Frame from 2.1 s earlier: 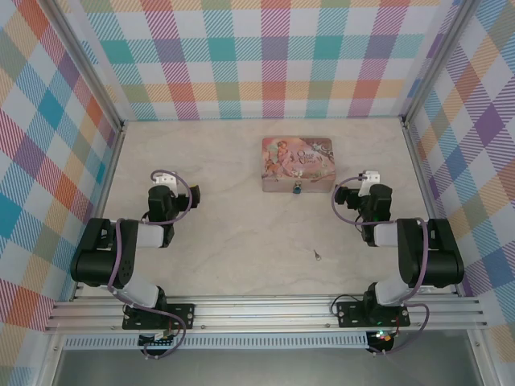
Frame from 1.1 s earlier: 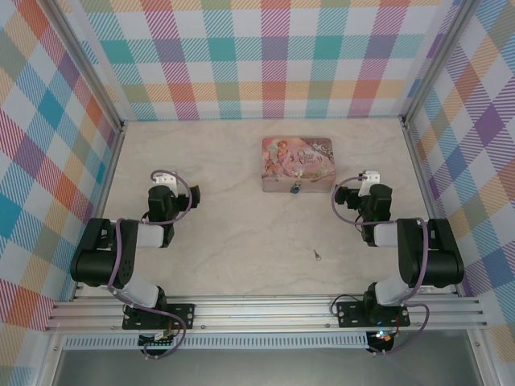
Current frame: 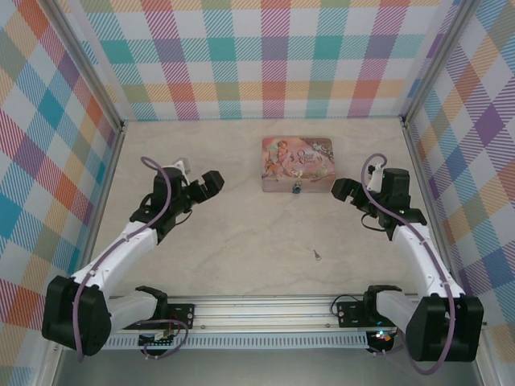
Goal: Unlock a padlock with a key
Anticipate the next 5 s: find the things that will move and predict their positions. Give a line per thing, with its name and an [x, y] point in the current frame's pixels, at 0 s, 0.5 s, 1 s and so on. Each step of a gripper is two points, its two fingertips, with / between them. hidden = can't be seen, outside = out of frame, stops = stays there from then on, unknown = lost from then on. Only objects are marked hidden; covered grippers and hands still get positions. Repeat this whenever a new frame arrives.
robot's left gripper: [198, 186]/[220, 176] [220, 193]/[242, 184] [223, 189]/[245, 180] [224, 187]/[246, 178] [223, 187]/[245, 178] [222, 187]/[244, 178] [219, 185]/[242, 177] [227, 171]/[245, 165] [262, 163]/[273, 163] [284, 175]/[289, 176] [285, 179]/[288, 180]
robot's right gripper: [337, 185]/[359, 193] [324, 203]/[349, 210] [310, 245]/[330, 245] [313, 253]/[327, 253] [315, 255]/[323, 255] [318, 255]/[320, 255] [314, 249]/[315, 249] [299, 206]/[299, 206] [285, 195]/[285, 194] stops

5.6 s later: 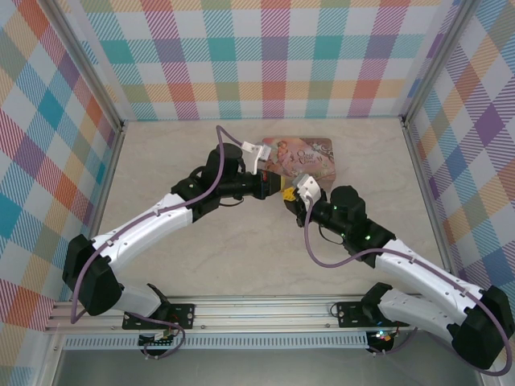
pink illustrated tin box: [299, 164] [299, 164] [299, 164] [299, 164] [299, 164] [299, 164] [299, 164] [299, 164] [298, 164] [292, 169] [277, 176]
small blue padlock: hidden hidden [298, 188] hidden hidden hidden hidden [297, 188] [298, 188] [293, 192] [282, 201]
small silver key: [284, 189] [281, 184] [279, 181] [280, 181] [279, 180] [281, 180] [290, 185] [305, 196] [309, 199] [308, 201] [307, 203]
robot's left gripper: [284, 181]/[284, 181] [277, 172]/[278, 173] [280, 169]/[280, 169] [280, 168]/[280, 168] [280, 168]/[280, 168] [276, 163]/[281, 170] [230, 147]/[257, 150] [250, 158]/[275, 155] [253, 164]/[277, 162] [243, 173]/[267, 170] [223, 189]/[249, 187]
robot's right gripper: [284, 191]/[285, 189] [294, 193]/[305, 178] [286, 185]/[286, 169] [279, 182]/[279, 175] [280, 176]/[279, 174] [280, 176]/[280, 175] [294, 185]/[294, 185] [308, 198]/[309, 198] [311, 202]/[311, 202] stops

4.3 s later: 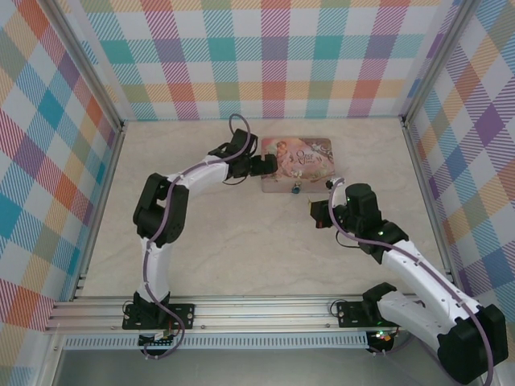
pink illustrated tin box: [298, 165] [281, 176] [267, 177] [252, 178] [252, 178] [252, 178] [253, 179] [256, 183] [258, 186] stops
small blue padlock: [296, 188] [287, 200] [270, 201] [251, 203] [249, 203] [251, 203] [249, 204] [248, 207] hidden hidden [249, 212]
small silver key: [309, 200] [307, 203] [304, 202] [301, 201] [284, 188] [299, 180] [314, 189] [323, 195] [309, 195] [301, 195] hidden
robot's left gripper: [249, 167]/[273, 165] [230, 185]/[255, 183] [206, 189]/[231, 184] [198, 183]/[223, 178] [207, 194]/[230, 193] [260, 179]/[282, 182] [279, 180]/[301, 186] [281, 193]/[302, 201] [271, 188]/[294, 197] [228, 214]/[250, 220] [230, 216]/[248, 219]
robot's right gripper: [311, 202]/[311, 202] [309, 205]/[310, 205] [309, 205]/[309, 204] [302, 201]/[303, 201] [287, 189]/[287, 189] [301, 182]/[301, 182] [317, 194]/[318, 194] [326, 197]/[327, 197] [318, 197]/[318, 197] [291, 200]/[291, 200] [278, 189]/[279, 189]

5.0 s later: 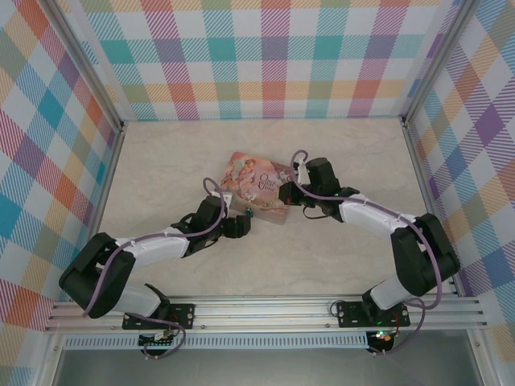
robot's left gripper: [230, 216]/[248, 219] [236, 212]/[252, 215] [239, 212]/[253, 216] [242, 209]/[255, 212] [246, 210]/[256, 213] [247, 211]/[253, 213] [247, 205]/[256, 207] [243, 208]/[257, 211] [242, 205]/[259, 209] [246, 203]/[259, 207] [250, 204]/[258, 206]

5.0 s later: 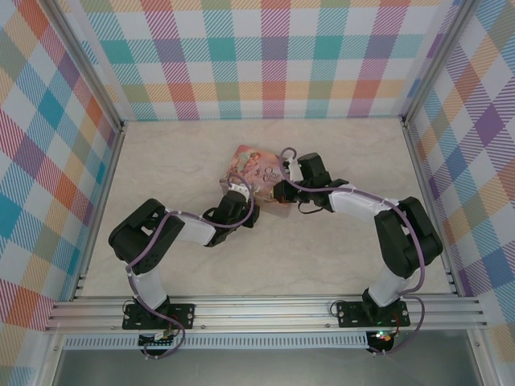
robot's right gripper: [273, 190]/[273, 190] [280, 192]/[281, 192] [282, 213]/[282, 213] [274, 196]/[274, 196] [271, 187]/[271, 187] stops

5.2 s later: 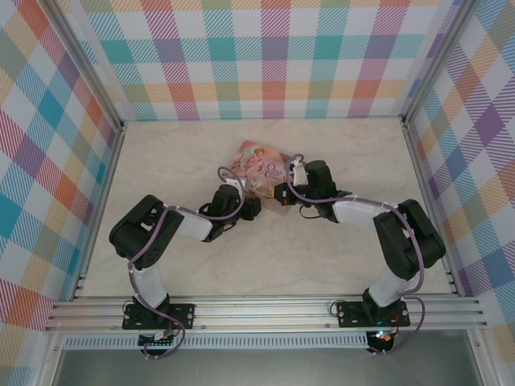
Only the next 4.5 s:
robot's right gripper: [272, 189]/[272, 189] [281, 202]/[281, 202] [277, 227]/[278, 226] [276, 222]/[276, 222] [272, 219]/[273, 219] [271, 214]/[271, 213] [270, 214]/[271, 213] [269, 212]/[270, 212] [269, 211]/[269, 210] [269, 208]/[269, 208]

